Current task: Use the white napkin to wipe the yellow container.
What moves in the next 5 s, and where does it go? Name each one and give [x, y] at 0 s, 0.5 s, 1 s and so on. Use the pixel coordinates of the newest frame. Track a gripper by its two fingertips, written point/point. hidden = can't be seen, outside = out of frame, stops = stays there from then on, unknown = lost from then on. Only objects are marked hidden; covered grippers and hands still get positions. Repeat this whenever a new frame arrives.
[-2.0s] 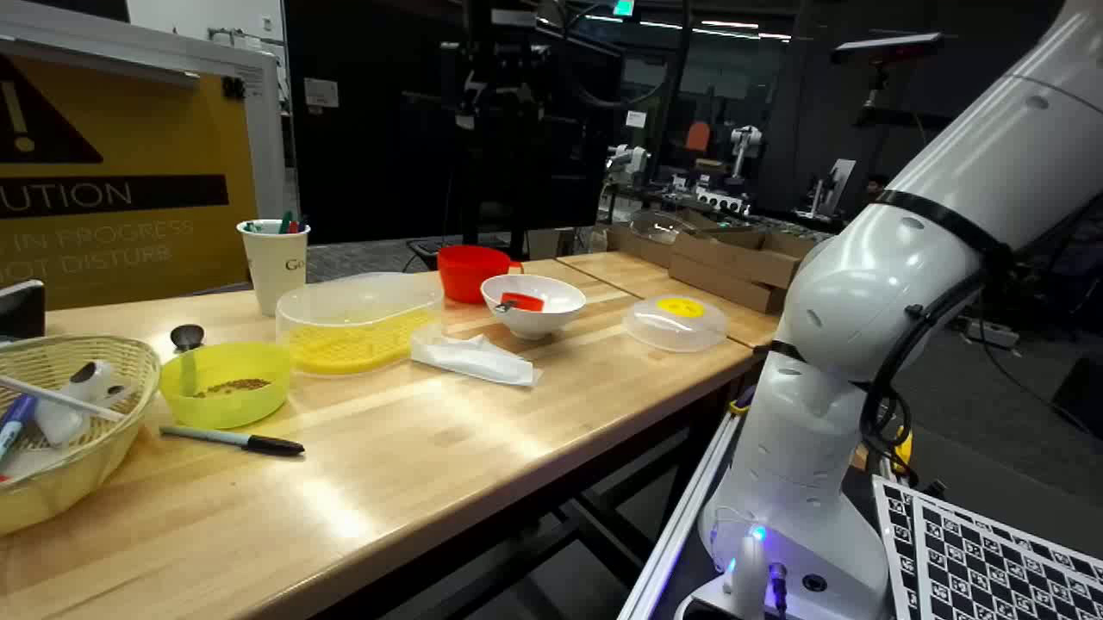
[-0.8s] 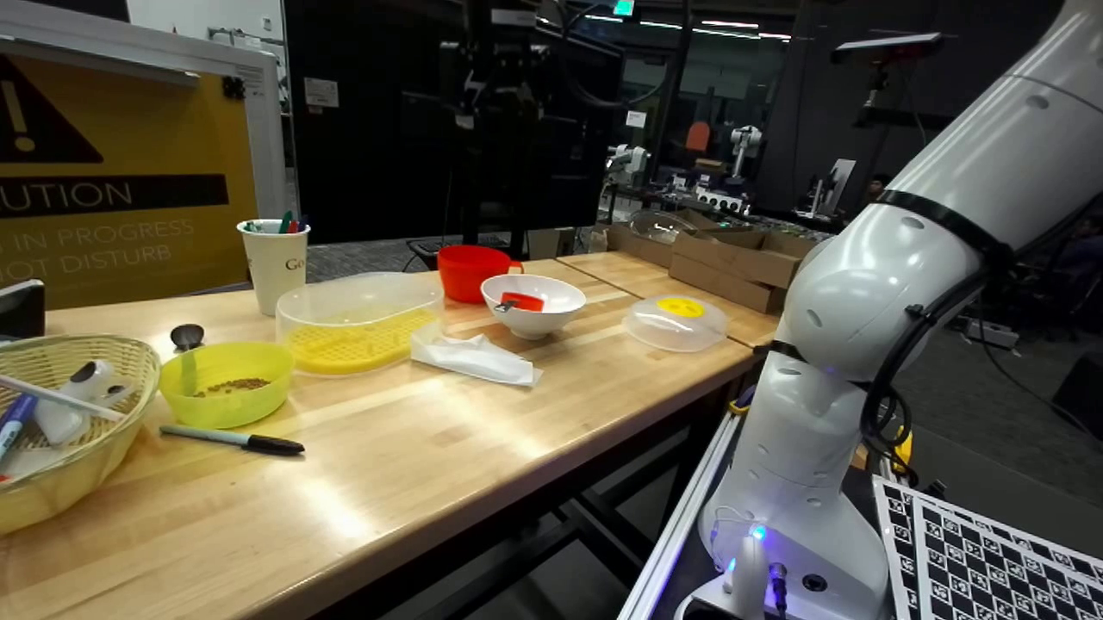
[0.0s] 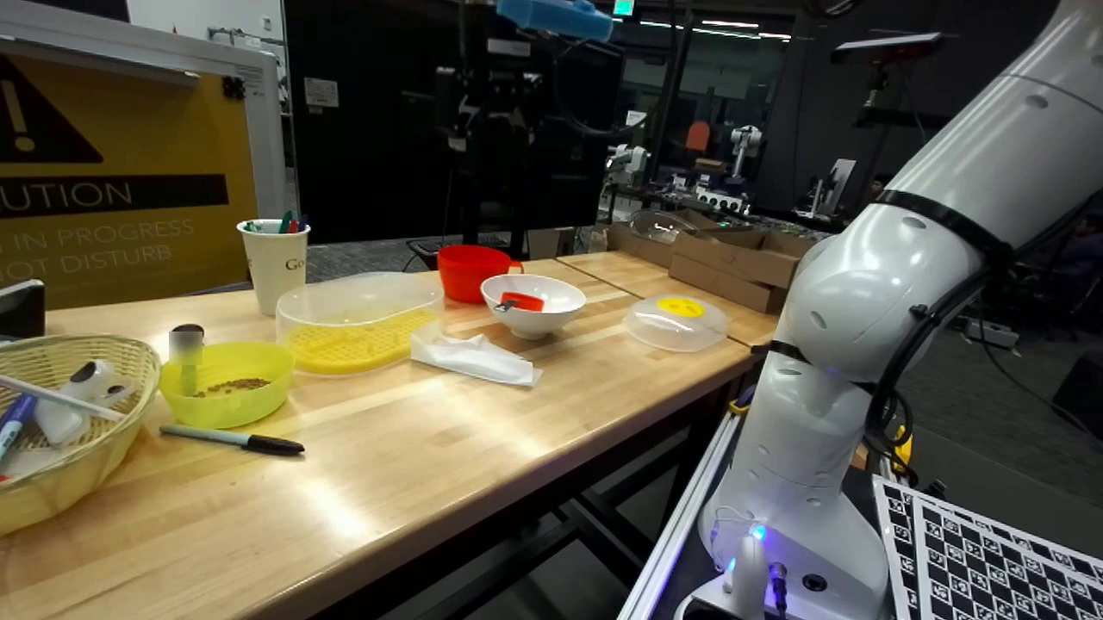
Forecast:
gripper: [517, 165]/[467, 173] [513, 192]/[469, 201] [514, 203]/[475, 214] [488, 212]/[450, 225] [497, 242]/[462, 260] [490, 272]/[456, 298] [483, 295]/[449, 324] [484, 305]/[449, 334] [483, 317]/[448, 347] [477, 326]/[442, 355] [478, 331]/[442, 360]

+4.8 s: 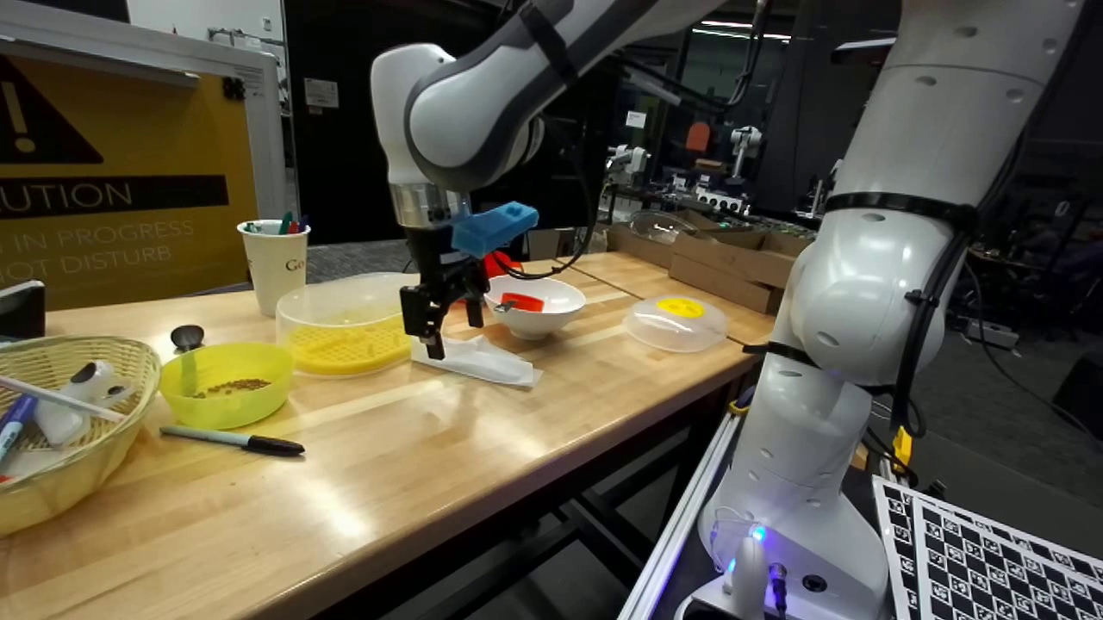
white napkin: [474, 358] [474, 358] [474, 358] [474, 358] [475, 358] [475, 357] [476, 351] [477, 331] [477, 312] [467, 283] [438, 272]
gripper: [474, 327]/[438, 356] [483, 336]/[447, 364] [480, 335]/[442, 363] [482, 339]/[445, 367] [478, 351]/[451, 373] [468, 361]/[463, 366] [464, 361]/[464, 362] [461, 339]/[460, 340] [466, 301]/[466, 302] [459, 271]/[459, 271] [431, 257]/[430, 258]

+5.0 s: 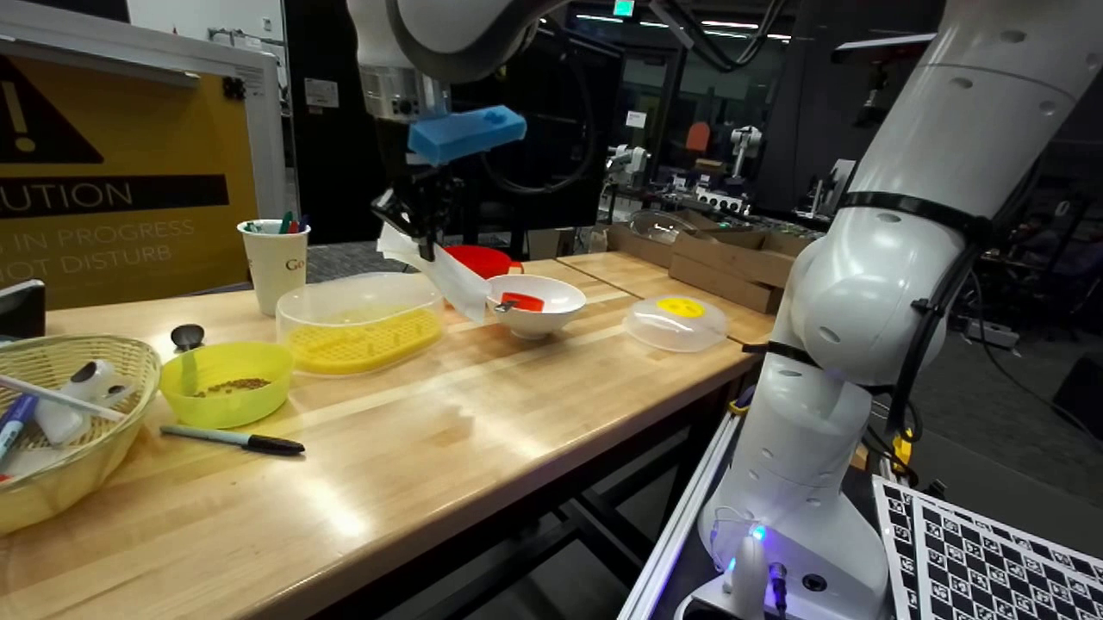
white napkin: [438, 272] [418, 267] [402, 266] [402, 285] [402, 303] [394, 310] [384, 311] [374, 315] [364, 321] stops
gripper: [431, 257]/[430, 258] [411, 263]/[411, 263] [393, 252]/[392, 253] [393, 269]/[393, 269] [392, 302]/[392, 302] [390, 314]/[389, 314] [373, 306]/[372, 306] [360, 307]/[359, 307] [348, 314]/[347, 314] [336, 321]/[335, 321] [350, 312]/[349, 312]

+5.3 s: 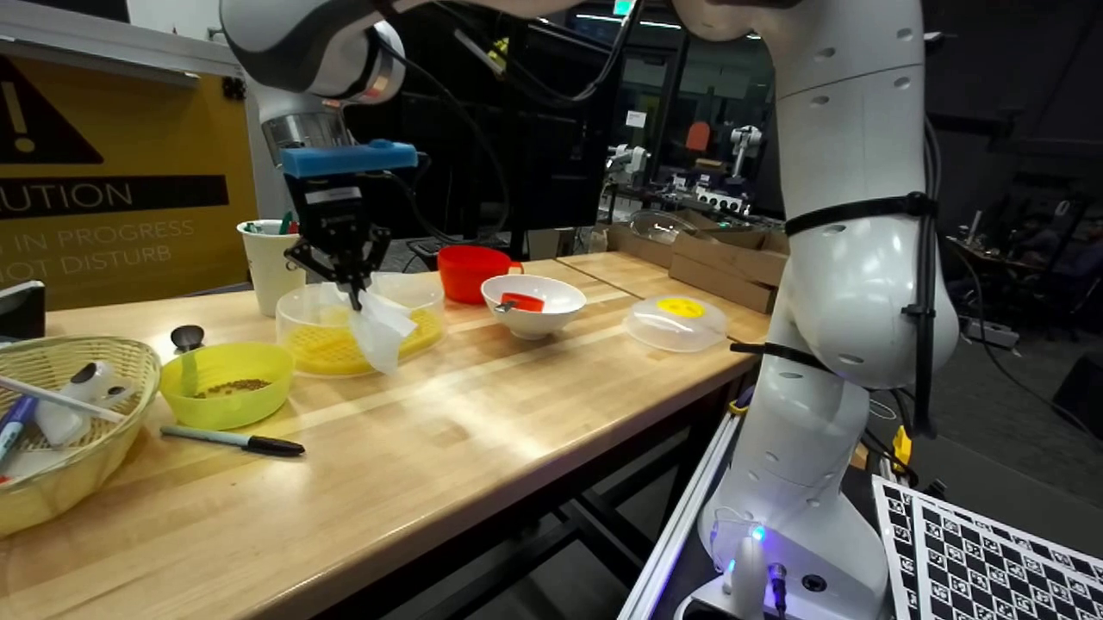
white napkin: [369, 324] [382, 317] [396, 310] [401, 309] [385, 322] [372, 329] [376, 324] [381, 314] [392, 314] [391, 319] [377, 325]
gripper: [364, 308]/[363, 308] [380, 304]/[379, 304] [397, 297]/[397, 297] [400, 296]/[399, 297] [372, 311]/[371, 311] [362, 317]/[361, 317] [366, 310]/[366, 310] [373, 294]/[372, 294] [394, 300]/[393, 300] [384, 305]/[383, 306] [367, 308]/[366, 309]

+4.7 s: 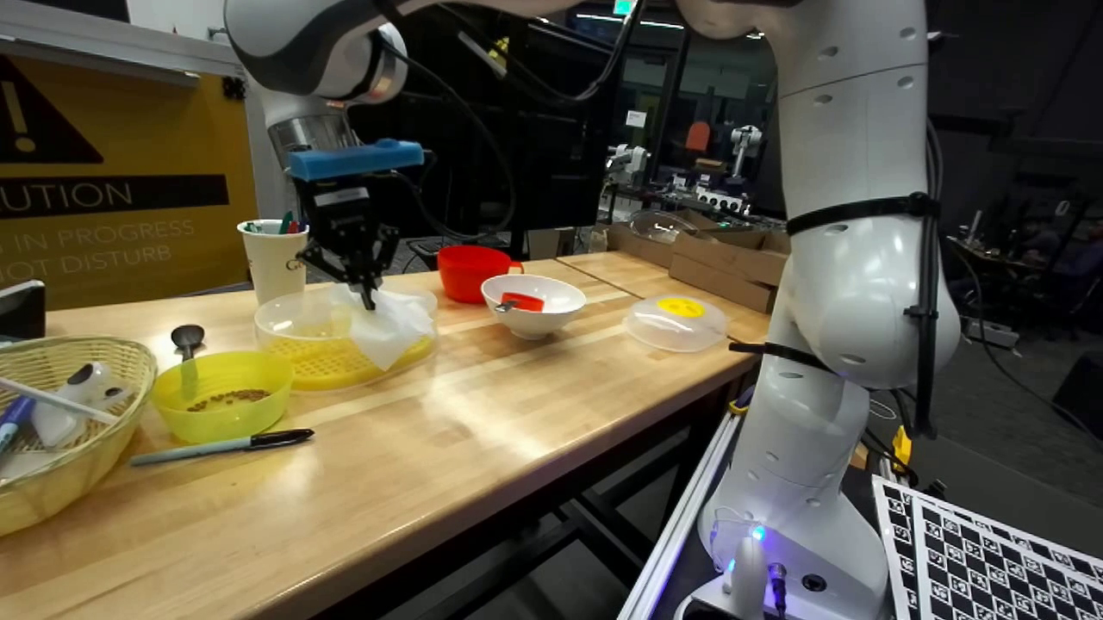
white napkin: [386, 322] [373, 326] [358, 332] [332, 338] [337, 332] [365, 317] [396, 303] [398, 306] [374, 323] [357, 335] [355, 334]
gripper: [376, 307]/[375, 308] [363, 309]/[362, 309] [344, 317]/[343, 317] [315, 323]/[314, 324] [321, 317]/[320, 317] [366, 295]/[365, 296] [403, 291]/[402, 292] [405, 293]/[404, 293] [368, 308]/[367, 308] [344, 317]/[343, 318] [347, 315]/[346, 315]

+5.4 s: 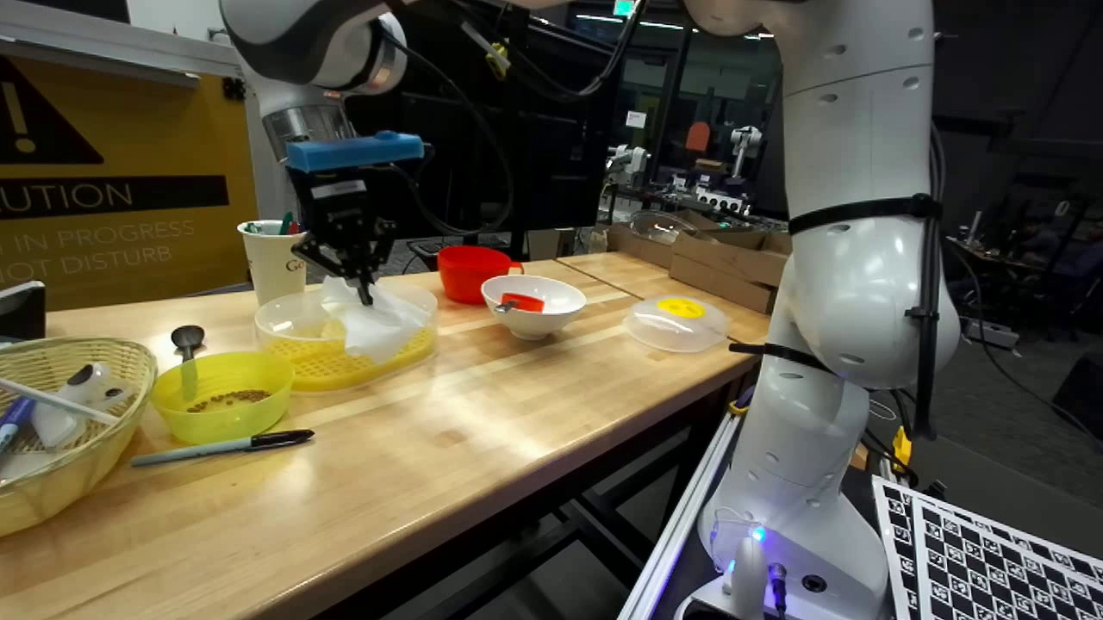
white napkin: [374, 320] [410, 303] [412, 308] [385, 325] [358, 341] [360, 332] [358, 331] [359, 334] [361, 346] stops
gripper: [372, 302]/[372, 302] [410, 291]/[409, 292] [413, 295]/[412, 295] [371, 312]/[371, 313] [352, 319]/[351, 319] [352, 312]/[351, 312] [352, 307]/[351, 308] [358, 303]/[344, 310] [374, 288]/[327, 310] [389, 252]/[328, 277] [390, 256]/[328, 282]

